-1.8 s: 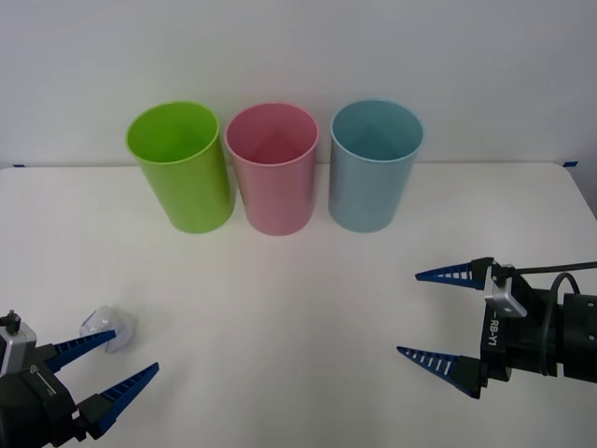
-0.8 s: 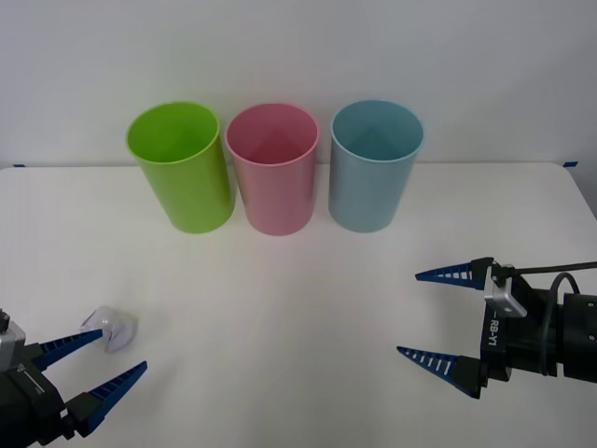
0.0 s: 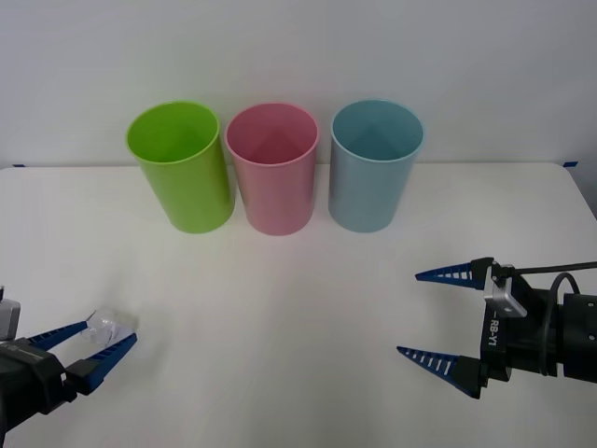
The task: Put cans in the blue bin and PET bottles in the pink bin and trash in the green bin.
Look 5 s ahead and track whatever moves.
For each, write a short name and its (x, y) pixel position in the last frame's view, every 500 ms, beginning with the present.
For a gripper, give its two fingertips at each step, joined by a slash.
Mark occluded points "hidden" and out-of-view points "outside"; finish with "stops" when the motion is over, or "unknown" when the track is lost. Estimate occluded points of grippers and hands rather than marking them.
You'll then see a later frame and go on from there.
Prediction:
crumpled white paper ball: (107, 329) (107, 329) (107, 329) (107, 329) (107, 329) (107, 329) (107, 329) (108, 329) (110, 329) (112, 329) (111, 308)
robot's left gripper: (132, 339)/(86, 326) (121, 343)/(76, 338) (116, 336)/(72, 328) (115, 334)/(71, 319) (116, 335)/(73, 319) (119, 337)/(76, 324) (126, 334)/(84, 321) (134, 331)/(92, 318) (133, 331)/(104, 323) (126, 328)/(117, 325) (129, 306)/(121, 304)

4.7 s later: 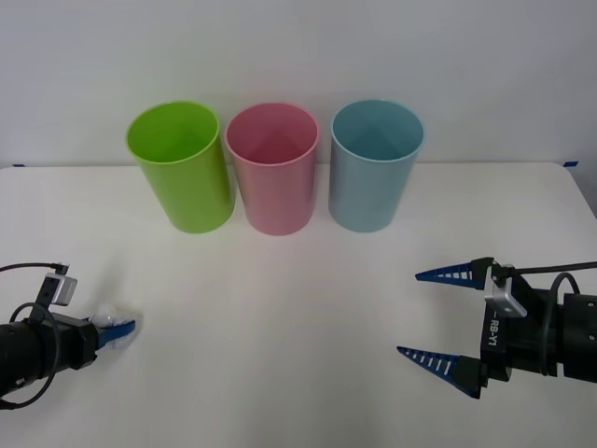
crumpled white paper ball: (112, 326) (112, 293) (120, 268) (115, 228) (100, 185) (83, 152) (104, 136) (125, 119) (143, 108) (154, 109) (163, 110)
robot's left gripper: (127, 325)/(119, 322) (128, 290)/(119, 288) (137, 265)/(129, 262) (132, 225)/(125, 222) (117, 176)/(109, 175) (99, 143)/(90, 143) (122, 124)/(112, 124) (141, 108)/(132, 109) (157, 100)/(147, 102) (167, 105)/(157, 108) (175, 103)/(165, 106)

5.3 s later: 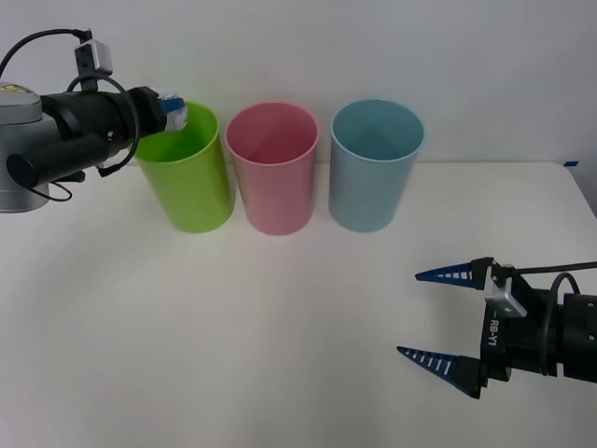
robot's left gripper: (176, 106)/(166, 109) (175, 107)/(166, 110) (184, 97)/(145, 111) (187, 91)/(140, 107) (190, 68)/(142, 81) (185, 35)/(141, 48) (158, 34)/(123, 40) (130, 90)/(111, 79) (108, 155)/(101, 129) (113, 170)/(103, 142) (107, 208)/(98, 170)

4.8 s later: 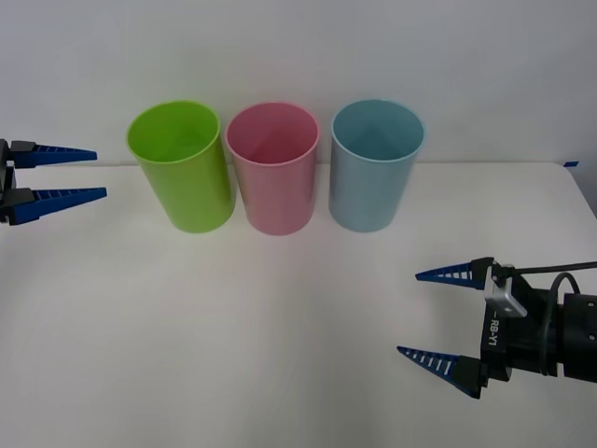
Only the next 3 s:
robot's left gripper: (102, 192)/(94, 158) (120, 228)/(110, 188) (131, 267)/(114, 222) (126, 312)/(102, 274) (143, 349)/(115, 309) (165, 379)/(133, 337) (163, 393)/(131, 349)

